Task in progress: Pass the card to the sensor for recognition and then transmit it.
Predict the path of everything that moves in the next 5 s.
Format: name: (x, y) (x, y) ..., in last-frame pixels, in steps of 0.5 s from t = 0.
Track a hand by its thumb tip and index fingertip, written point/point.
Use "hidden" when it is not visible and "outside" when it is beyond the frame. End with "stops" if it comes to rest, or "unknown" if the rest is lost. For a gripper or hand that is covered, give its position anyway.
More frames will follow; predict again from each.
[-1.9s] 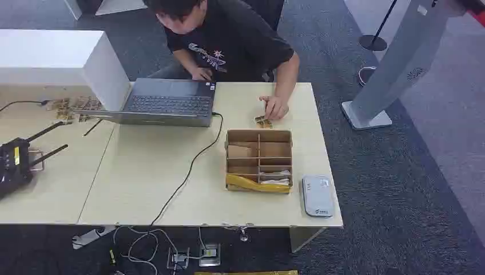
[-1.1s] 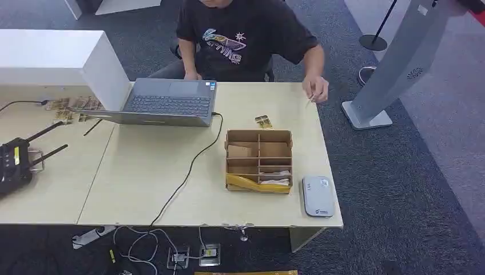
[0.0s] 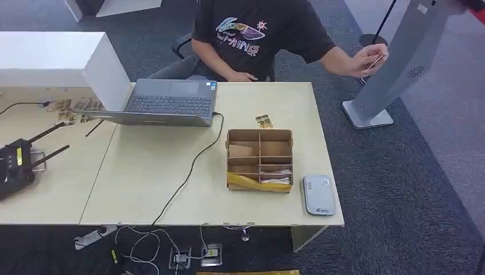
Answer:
gold patterned card: (375, 62) (377, 54) (384, 21) (369, 40) (355, 76) (354, 79) (353, 82) (352, 84) (353, 98) (358, 145) (347, 171)
human hand on the left: (257, 78)/(252, 84) (258, 78)/(253, 84) (258, 78)/(253, 84) (261, 78)/(254, 84) (260, 79)/(254, 84) (260, 79)/(254, 84) (260, 79)/(254, 84) (260, 79)/(254, 84) (260, 79)/(254, 84) (248, 78)/(241, 82) (193, 72)/(181, 72)
human hand on the right: (376, 58)/(386, 54) (372, 60)/(383, 48) (380, 23)/(389, 11) (358, 37)/(367, 26) (338, 70)/(345, 68) (322, 79)/(327, 79) (305, 87)/(310, 90) (288, 99)/(291, 103) (267, 116)/(271, 122) (265, 117)/(268, 124) (264, 113)/(267, 121)
robot hand: outside outside outside (393, 70)/(416, 9) (360, 91)/(365, 40) (358, 89)/(362, 49) (356, 87)/(359, 57) (354, 86)/(356, 66) (357, 100)/(358, 82) (359, 149)/(359, 135) (348, 175)/(349, 161)

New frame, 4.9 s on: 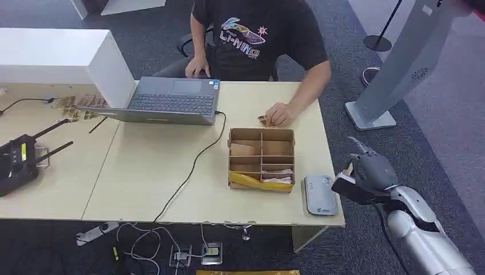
gold patterned card: (348, 170) (343, 175) (338, 181) (343, 171) (363, 136) (361, 106) (341, 88) (321, 70) (313, 73) (266, 111) (255, 128)
human hand on the left: (208, 76)/(197, 77) (133, 56)/(119, 55) (58, 37)/(41, 33) (104, 27)/(90, 27) (173, 55)/(167, 58) (195, 75)/(192, 80) (200, 78)/(197, 83) (205, 81)/(202, 87) (205, 81)/(202, 87) outside outside
human hand on the right: (265, 116)/(268, 124) (260, 100)/(264, 111) (255, 84)/(259, 99) (253, 82)/(259, 97) (251, 81)/(259, 92) (266, 77)/(272, 87) (292, 74)/(294, 84) (318, 70)/(317, 82) (311, 72)/(310, 83) (271, 115)/(276, 126) (262, 131)/(271, 141)
robot hand: (349, 174)/(351, 160) (344, 179)/(344, 166) (338, 185)/(337, 172) (344, 176)/(344, 163) (363, 142)/(365, 125) (362, 113)/(363, 95) (342, 95)/(342, 76) (323, 77)/(321, 58) (317, 79)/(312, 57) (324, 57)/(328, 12) (311, 65)/(336, 20)

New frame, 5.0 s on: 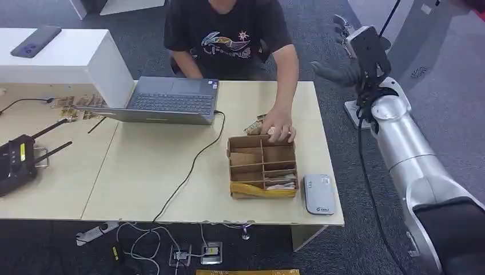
gold patterned card: (255, 128) (248, 101) (268, 103) (259, 107) stops
gold patterned card: (266, 121) (265, 122) (265, 122) (261, 112) stops
human hand on the right: (262, 131)/(271, 141) (250, 97)/(251, 106) (268, 96)/(273, 102) (264, 103)/(261, 114) (265, 102)/(270, 109) (272, 110)/(277, 117) (279, 119)/(283, 124) (284, 125)/(289, 130) stops
robot hand: (311, 65)/(336, 20) (302, 135)/(313, 93) (296, 171)/(298, 122) (289, 184)/(291, 134) (288, 183)/(295, 146) (284, 185)/(290, 147) (281, 186)/(286, 148) (278, 188)/(282, 149) (279, 188)/(283, 150) (276, 186)/(279, 149) (276, 185)/(277, 158)

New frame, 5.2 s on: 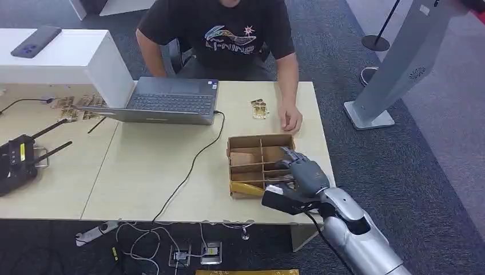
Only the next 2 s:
pale paper packet: (280, 179) (279, 177) (299, 136) (329, 75) (328, 62)
human hand on the right: (283, 125)/(287, 130) (283, 125)/(287, 131) (284, 107)/(287, 119) (305, 71)/(304, 90) (330, 53)/(325, 67)
robot hand: (277, 185)/(277, 165) (278, 182)/(280, 166) (303, 140)/(304, 125) (336, 79)/(336, 61) (333, 67)/(333, 45)

